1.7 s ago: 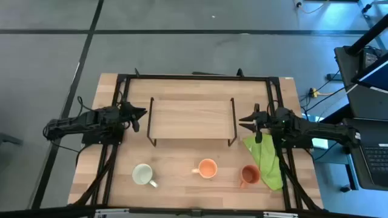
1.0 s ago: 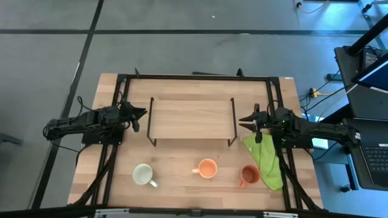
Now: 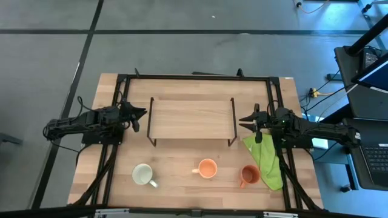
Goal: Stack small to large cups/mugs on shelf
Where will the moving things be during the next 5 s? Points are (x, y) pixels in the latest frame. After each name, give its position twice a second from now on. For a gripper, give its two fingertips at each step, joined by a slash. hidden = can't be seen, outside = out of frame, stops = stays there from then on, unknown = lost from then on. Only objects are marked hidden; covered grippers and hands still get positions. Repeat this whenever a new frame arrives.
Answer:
robot's right gripper: (239, 124)/(239, 120) (239, 124)/(239, 120) (239, 124)/(239, 120) (239, 123)/(239, 118) (241, 127)/(241, 122) (246, 107)/(247, 104) (255, 103)/(256, 99) (280, 107)/(281, 103) (291, 113)/(292, 110) (284, 127)/(284, 124) (284, 127)/(284, 124)

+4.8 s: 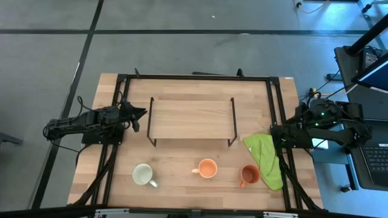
wooden shelf with black metal legs: (192, 120) (192, 120) (192, 120) (192, 120) (192, 120) (200, 133) stops
robot's left gripper: (146, 110)/(147, 112) (146, 110)/(147, 112) (146, 110)/(147, 112) (146, 110)/(147, 112) (146, 105)/(147, 107) (130, 149)/(127, 151) (140, 144)/(138, 146) (143, 130)/(141, 133) (132, 127)/(132, 129) (135, 130)/(134, 132) (137, 125)/(136, 127)

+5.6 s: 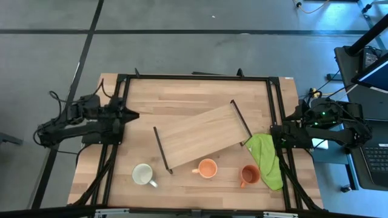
wooden shelf with black metal legs: (202, 136) (202, 136) (203, 136) (203, 135) (206, 131) (205, 127) stops
robot's left gripper: (140, 115)/(140, 117) (149, 127)/(149, 128) (152, 135)/(152, 135) (161, 133)/(161, 133) (162, 127)/(162, 127) (161, 116)/(161, 116) (155, 116)/(155, 116) (159, 125)/(159, 125) (159, 127)/(159, 127) (159, 128)/(159, 128) (161, 123)/(161, 123)
robot's right gripper: (282, 125)/(282, 121) (282, 125)/(282, 121) (282, 125)/(282, 121) (282, 125)/(282, 121) (282, 125)/(282, 121) (282, 125)/(282, 121) (282, 125)/(282, 121) (282, 125)/(282, 121) (279, 120)/(279, 117) (273, 118)/(274, 115) (262, 118)/(263, 116)

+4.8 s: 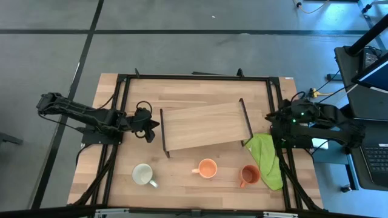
wooden shelf with black metal legs: (205, 126) (205, 126) (199, 125) (198, 123) stops
robot's left gripper: (160, 124)/(160, 124) (162, 123)/(162, 123) (163, 114)/(163, 114) (162, 112)/(162, 112) (161, 106)/(161, 106) (161, 108)/(161, 108) (157, 113)/(157, 113) (142, 119)/(142, 120) (134, 146)/(134, 147) (132, 156)/(132, 157) (134, 164)/(134, 165)
robot's right gripper: (265, 118)/(266, 116) (251, 125)/(253, 123) (241, 127)/(242, 125) (240, 126)/(241, 124) (240, 122)/(242, 120) (242, 120)/(243, 118) (246, 110)/(248, 108) (247, 107)/(249, 104) (245, 109)/(247, 106) (240, 113)/(242, 110) (233, 117)/(234, 115)

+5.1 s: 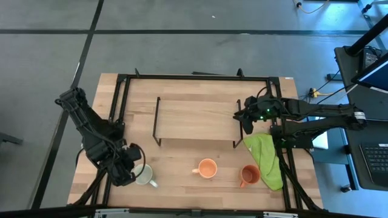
robot's left gripper: (134, 164)/(134, 165) (138, 162)/(139, 163) (136, 133)/(136, 134) (134, 130)/(134, 132) (135, 142)/(135, 142) (136, 162)/(136, 162) (136, 159)/(136, 162) (139, 163)/(139, 167) (137, 162)/(138, 166) (137, 164)/(138, 168) (138, 165)/(139, 169)
robot's right gripper: (233, 118)/(234, 115) (231, 117)/(231, 114) (249, 111)/(248, 107) (266, 109)/(266, 105) (265, 108)/(265, 104) stops

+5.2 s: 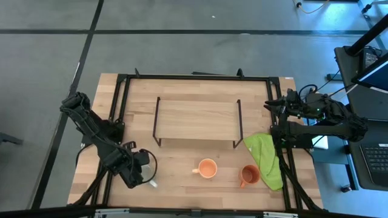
white mug: (144, 174) (143, 174) (142, 175) (144, 170) (154, 157) (163, 144) (168, 136) (169, 130) (171, 125) (172, 122) (172, 122)
robot's left gripper: (140, 163)/(141, 167) (140, 164)/(141, 169) (141, 164)/(142, 165) (142, 165)/(142, 165) (149, 162)/(149, 163) (157, 137)/(157, 138) (166, 114)/(166, 115) (169, 109)/(169, 110) (172, 108)/(172, 109) stops

